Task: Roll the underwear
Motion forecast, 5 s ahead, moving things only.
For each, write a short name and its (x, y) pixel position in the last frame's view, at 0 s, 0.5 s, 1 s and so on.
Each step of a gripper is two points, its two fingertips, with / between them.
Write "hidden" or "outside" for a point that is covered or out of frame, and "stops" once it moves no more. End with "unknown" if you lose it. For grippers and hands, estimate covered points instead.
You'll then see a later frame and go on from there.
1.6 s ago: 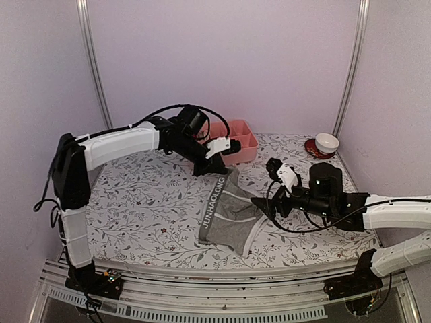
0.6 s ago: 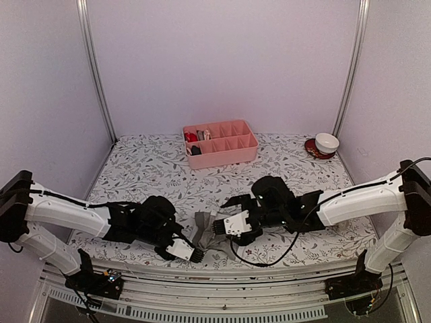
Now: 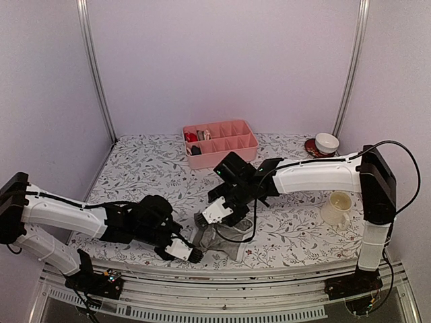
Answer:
grey underwear: (223, 238) (223, 238) (223, 238) (223, 238) (208, 227) (189, 223) (193, 222) (203, 219) (208, 219) (213, 219) (216, 213)
robot's left gripper: (194, 248)/(194, 248) (194, 248)/(193, 249) (193, 249)/(193, 249) (192, 248)/(192, 249) (184, 192)/(184, 193) (159, 187)/(159, 187) (150, 216)/(150, 216) (172, 185)/(172, 186) (155, 179)/(155, 179) (149, 205)/(149, 206) (182, 183)/(182, 183)
robot's right gripper: (222, 222)/(210, 203) (223, 224)/(213, 210) (217, 221)/(207, 207) (212, 217)/(212, 217) (212, 177)/(212, 176) (214, 185)/(214, 185) (217, 182)/(217, 182) (224, 148)/(224, 148) (218, 150)/(218, 150) (213, 159)/(213, 159) (235, 153)/(235, 153)

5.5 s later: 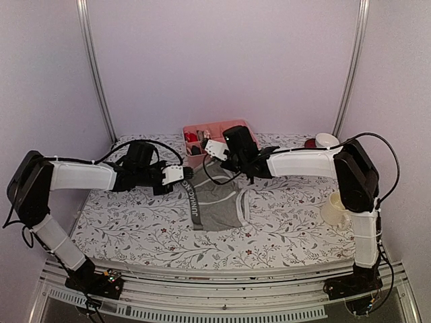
grey underwear: (217, 200) (218, 205) (220, 210) (222, 208) (222, 211) (222, 211) (222, 211) (221, 210) (219, 208) (221, 207) (223, 206)
robot's left gripper: (181, 179)/(181, 180) (184, 195)/(184, 198) (196, 195)/(194, 221) (221, 186)/(226, 211) (235, 196)/(241, 209) (229, 206)/(233, 212) (230, 209)/(230, 209) (225, 198)/(225, 199) (201, 193)/(202, 193) (196, 191)/(195, 204) (198, 189)/(201, 216)
robot's right gripper: (226, 149)/(226, 149) (237, 163)/(237, 163) (242, 178)/(242, 178) (246, 174)/(246, 174) (249, 177)/(250, 177) (248, 179)/(248, 179) (249, 179)/(249, 179) (250, 176)/(250, 176) (245, 182)/(245, 182) (245, 172)/(245, 171) (254, 173)/(254, 173)

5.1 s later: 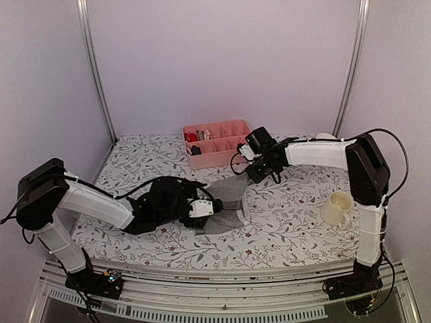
grey underwear: (223, 206) (221, 206) (220, 206) (220, 207) (220, 207) (220, 207) (219, 208) (217, 204) (215, 209) stops
robot's left gripper: (205, 185)/(209, 213) (212, 183)/(217, 211) (184, 172)/(195, 200) (182, 174)/(193, 201) (182, 174)/(193, 201) (182, 175)/(193, 201) (182, 175)/(193, 201) (184, 170)/(194, 200) (197, 160)/(206, 181) (198, 172)/(206, 195) (194, 166)/(206, 192)
robot's right gripper: (255, 173)/(256, 172) (255, 196)/(264, 176) (246, 201)/(242, 179) (242, 206)/(231, 189) (244, 207)/(235, 196) (241, 206)/(235, 200) (233, 198)/(232, 197) (204, 157)/(204, 157) (207, 178)/(207, 177) (209, 180)/(209, 180) (212, 173)/(212, 172)

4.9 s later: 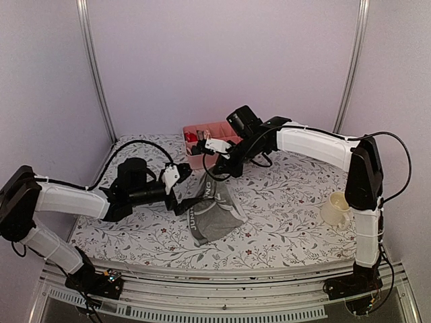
grey underwear: (214, 211) (215, 211) (215, 211) (207, 210) (197, 209) (194, 209) (192, 209) (192, 209) (195, 213) (199, 218) (203, 219)
robot's left gripper: (191, 172)/(202, 199) (204, 166)/(217, 189) (208, 174)/(213, 183) (203, 178)/(204, 178) (194, 172)/(194, 172) (192, 176)/(193, 176) (191, 173)/(191, 173) (188, 172)/(188, 172) (180, 178)/(180, 180) (160, 182)/(161, 191) (170, 203)/(170, 228)
robot's right gripper: (214, 172)/(214, 172) (212, 170)/(212, 170) (214, 171)/(214, 171) (218, 183)/(222, 166) (224, 207)/(231, 179) (204, 214)/(215, 195) (200, 211)/(208, 199) (208, 201)/(208, 201) (222, 164)/(222, 164) (213, 189)/(213, 188) (204, 170)/(204, 170)

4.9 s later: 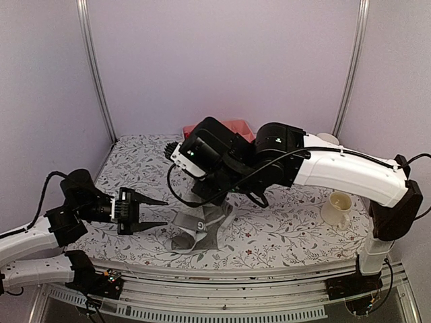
grey underwear: (202, 222) (207, 212) (210, 208) (210, 207) (210, 207) (212, 204) (213, 201) (213, 201) (213, 201) (216, 200) (219, 192)
robot's left gripper: (167, 204)/(167, 223) (184, 189)/(192, 227) (190, 172)/(207, 201) (197, 171)/(212, 200) (202, 174)/(219, 204) (198, 166)/(211, 186) (211, 179)/(219, 190) (212, 179)/(219, 186) (215, 180)/(220, 186) (213, 182)/(213, 182) (187, 153)/(187, 153)
robot's right gripper: (202, 176)/(202, 176) (214, 158)/(215, 157) (218, 153)/(218, 153) (219, 158)/(219, 158) (219, 154)/(219, 154) (223, 149)/(223, 149) (225, 148)/(226, 147) (226, 149)/(226, 149) (226, 148)/(226, 148) (231, 153)/(231, 152) (238, 148)/(238, 148)

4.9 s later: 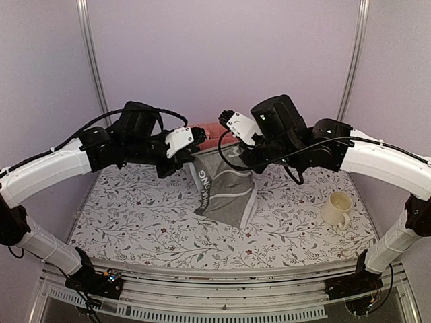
grey underwear: (226, 187) (192, 212) (184, 245) (187, 226) (190, 208) (186, 210) (182, 215) (179, 218) (178, 219) (183, 221) (183, 221)
robot's left gripper: (191, 158)/(192, 158) (167, 160)/(167, 160) (138, 193)/(138, 194) (160, 174)/(160, 175) (168, 164)/(168, 164) (162, 172)/(162, 172) (155, 200)/(155, 201) (153, 204)/(153, 205) (149, 215)/(149, 215) (148, 214)/(142, 224) (152, 202)/(148, 218)
robot's right gripper: (242, 145)/(242, 145) (229, 184)/(229, 184) (213, 203)/(213, 202) (221, 172)/(221, 172) (217, 157)/(217, 157) (213, 179)/(214, 178) (206, 207)/(206, 207) (205, 224)/(205, 223) (201, 234)/(201, 234) (209, 246)/(208, 240) (206, 247)/(205, 236)

